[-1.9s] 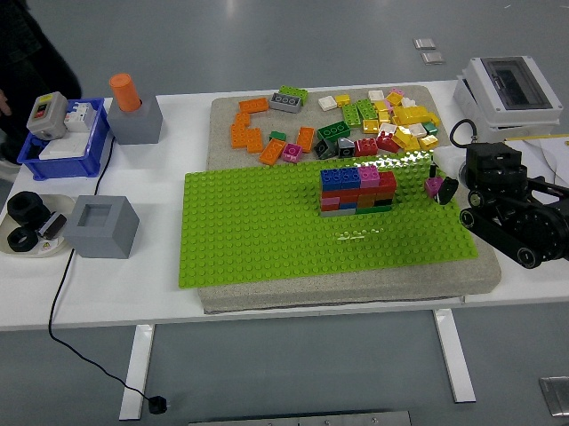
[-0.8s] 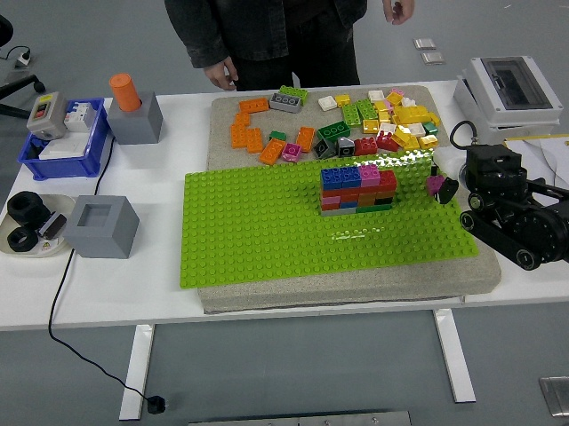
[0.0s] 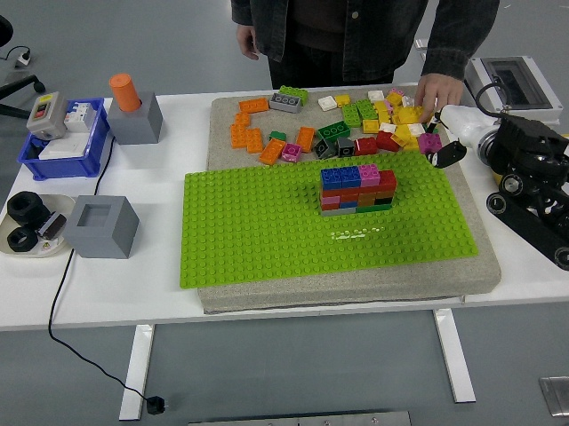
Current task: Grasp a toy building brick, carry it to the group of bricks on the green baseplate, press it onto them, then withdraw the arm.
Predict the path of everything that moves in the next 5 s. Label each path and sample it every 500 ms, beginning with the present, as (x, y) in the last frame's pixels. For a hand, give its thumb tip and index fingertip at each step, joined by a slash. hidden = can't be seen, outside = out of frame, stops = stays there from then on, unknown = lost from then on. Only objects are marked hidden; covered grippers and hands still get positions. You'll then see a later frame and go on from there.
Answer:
small pink brick: (429, 144) (405, 153) (394, 165) (391, 170) stops
large rounded yellow brick: (413, 115) (432, 139) (492, 143) (451, 191) (436, 214) stops
white and black robot hand: (429, 157)/(429, 131) (405, 166)/(403, 141) (395, 178)/(390, 154) (392, 183)/(387, 158) (390, 185)/(385, 160) stops
human hand on the left: (256, 51)/(258, 59) (273, 51)/(270, 59) (275, 41)/(271, 48) (280, 30)/(278, 37) (283, 24)/(280, 31) (264, 24)/(262, 31) (200, 23)/(195, 29) (105, 13)/(94, 18) outside outside outside
human hand on the right: (416, 108)/(421, 122) outside (482, 133)/(500, 142) (448, 181)/(460, 197) (436, 201)/(456, 223) (426, 120)/(444, 133) (331, 46)/(337, 50) (230, 69)/(223, 67) outside outside outside

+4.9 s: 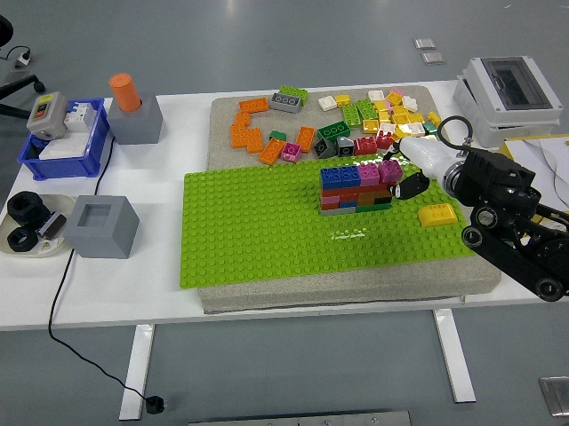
white and black robot hand: (390, 188)/(385, 160) (390, 189)/(383, 160) (380, 198)/(379, 160) (374, 193)/(380, 151) (379, 185)/(388, 138) (380, 185)/(393, 152) (378, 190)/(393, 159) (376, 194)/(393, 165) (374, 195)/(391, 166) (371, 195)/(389, 167) (370, 195)/(387, 168)

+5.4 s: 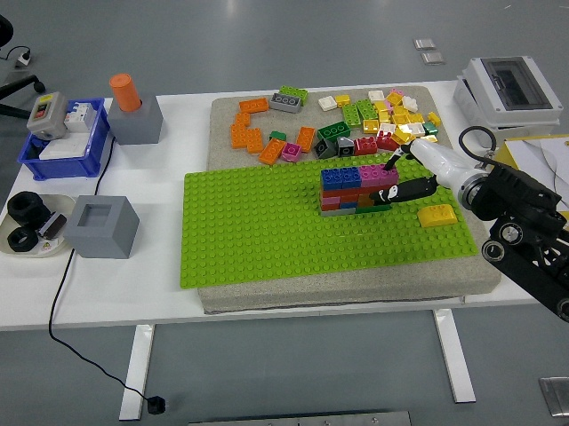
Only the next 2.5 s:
white and black robot hand: (369, 196)/(386, 170) (371, 195)/(387, 168) (377, 184)/(395, 158) (419, 174)/(428, 147) (462, 190)/(455, 164) (467, 201)/(458, 177)

